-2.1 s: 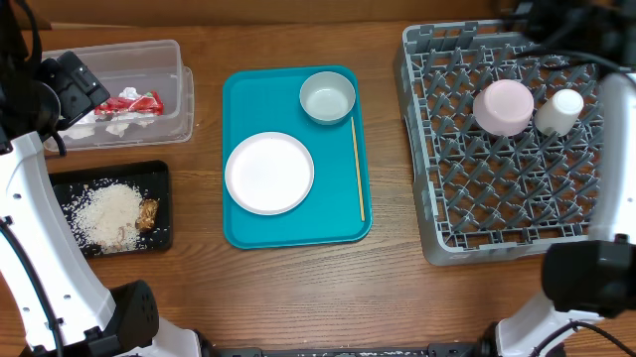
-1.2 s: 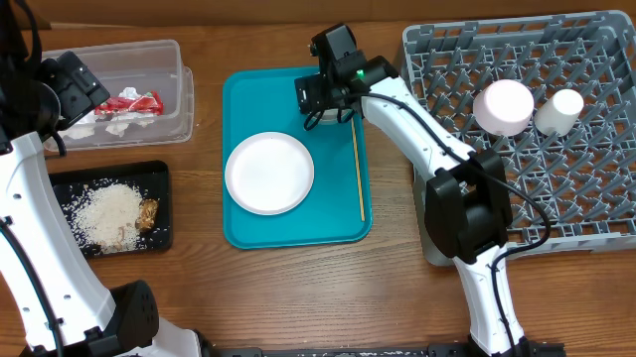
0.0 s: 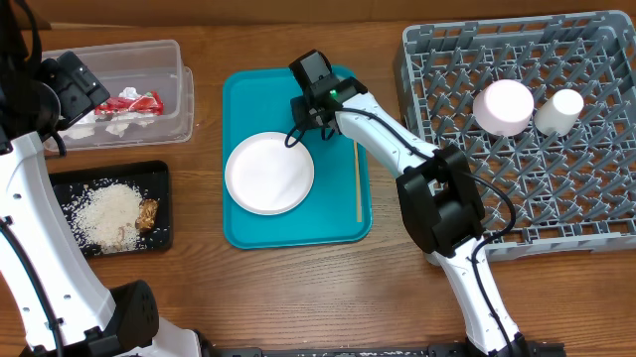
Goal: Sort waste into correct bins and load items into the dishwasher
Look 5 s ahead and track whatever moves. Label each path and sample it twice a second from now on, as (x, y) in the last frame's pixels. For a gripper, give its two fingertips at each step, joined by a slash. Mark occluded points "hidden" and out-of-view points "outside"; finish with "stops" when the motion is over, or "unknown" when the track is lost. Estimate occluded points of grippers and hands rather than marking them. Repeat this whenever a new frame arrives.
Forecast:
grey bowl: hidden (324, 88) (481, 93) (541, 116) (538, 129) (518, 136) (508, 145) (511, 149) (515, 142) (503, 117) (509, 119)
robot's right gripper: (308, 118)/(315, 117) (311, 94)/(311, 94) (451, 71)/(451, 71) (559, 77)/(559, 77) (540, 104)/(540, 104) (522, 116)/(522, 116) (517, 123)/(517, 123) (520, 124)/(520, 125) (548, 109)/(547, 119) (584, 102)/(591, 132) (496, 89)/(520, 107)

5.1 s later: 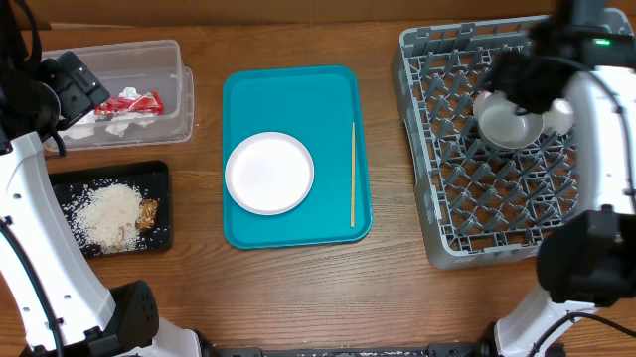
grey bowl: (510, 120) (509, 120) (514, 127) (524, 129) (506, 127) (506, 135) (517, 151) (525, 171) (527, 178) stops
robot's right gripper: (477, 89)/(505, 103) (469, 112)/(492, 120) (485, 123)/(485, 123) (504, 113)/(504, 114) (509, 104)/(509, 104) (523, 124)/(523, 124) (531, 127)/(529, 137) (572, 136)/(572, 149) (571, 135)/(576, 146) (537, 168)/(537, 168) (534, 174)/(534, 174)

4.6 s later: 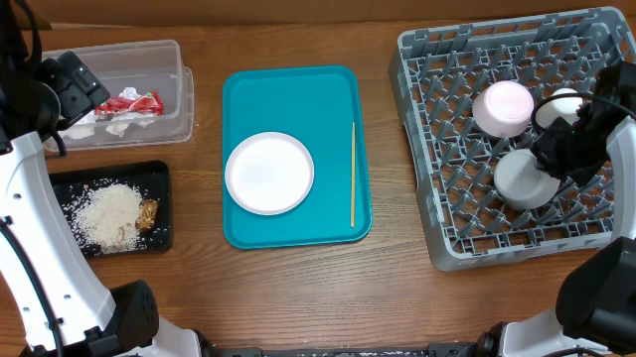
wooden chopstick: (353, 175) (353, 175) (353, 175) (353, 175) (353, 175) (353, 175) (352, 175) (352, 170) (354, 159) (433, 83) (449, 68)
robot's right gripper: (537, 170)/(537, 170) (537, 171)/(537, 171) (549, 173)/(549, 173) (469, 114)/(503, 135) (346, 151)/(377, 154) (336, 175)/(361, 178) (340, 177)/(360, 179) (343, 179)/(349, 180) (353, 174)/(353, 174) (436, 77)/(436, 77) (450, 72)/(450, 72)

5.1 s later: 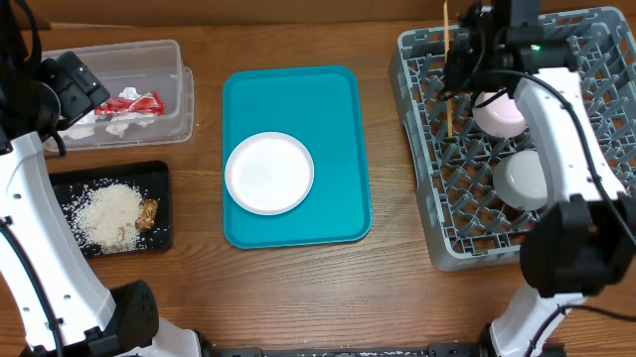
pale pink plate: (269, 173) (269, 173) (269, 173) (275, 167) (301, 140) (328, 112) (371, 91) (424, 75) (466, 62) (463, 63) (461, 65)
robot's right gripper: (445, 82)/(445, 82) (431, 105)/(447, 107) (396, 101)/(418, 105) (303, 145)/(343, 144) (304, 176)/(315, 176) (340, 155)/(340, 155) (514, 43)/(514, 43) (524, 63)/(525, 63) (514, 72)/(514, 72) (457, 75)/(508, 92) (459, 128)/(522, 154)

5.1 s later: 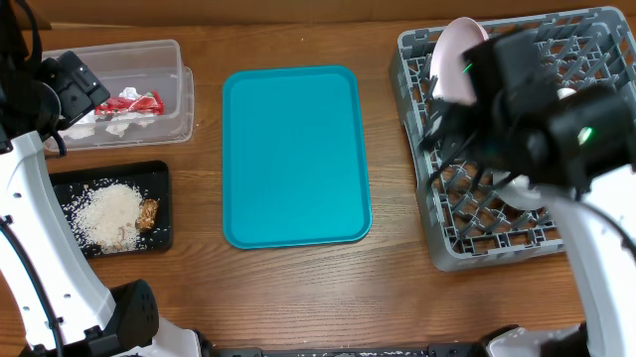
robot's left gripper: (28, 135)/(87, 91) (28, 135)/(87, 91) (28, 135)/(87, 91) (28, 135)/(87, 91) (28, 135)/(87, 91) (28, 135)/(87, 91) (28, 135)/(87, 91) (28, 135)/(87, 91) (28, 135)/(87, 91) (28, 135)/(87, 91) (57, 153)/(119, 114)
robot's right gripper: (438, 144)/(502, 165) (433, 213)/(501, 226) (426, 217)/(492, 229) (431, 199)/(485, 215) (454, 208)/(495, 212) (447, 208)/(485, 203) (468, 199)/(511, 204) stops

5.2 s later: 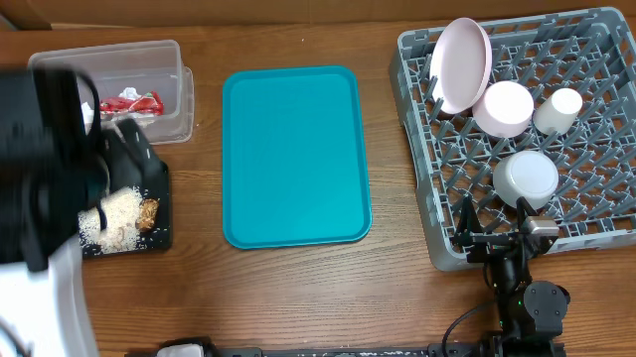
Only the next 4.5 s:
robot's left gripper: (75, 194)/(141, 156) (95, 299)/(158, 261) (162, 233)/(218, 225) (188, 214)/(239, 219) (184, 208)/(233, 209) (170, 210)/(223, 209) stops

